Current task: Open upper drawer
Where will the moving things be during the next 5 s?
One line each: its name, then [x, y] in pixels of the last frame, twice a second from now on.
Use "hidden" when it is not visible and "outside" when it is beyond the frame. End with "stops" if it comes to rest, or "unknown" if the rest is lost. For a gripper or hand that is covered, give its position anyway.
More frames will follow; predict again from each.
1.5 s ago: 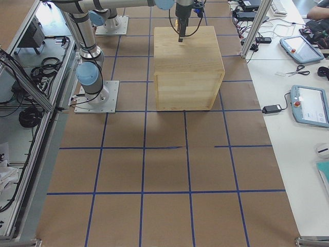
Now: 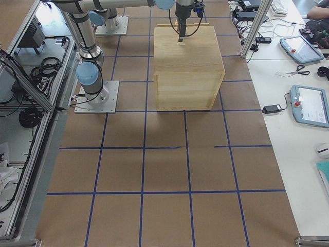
wooden upper drawer: [185, 41] [185, 37] [184, 35] [184, 32] [184, 29] [183, 26] [183, 25] stops

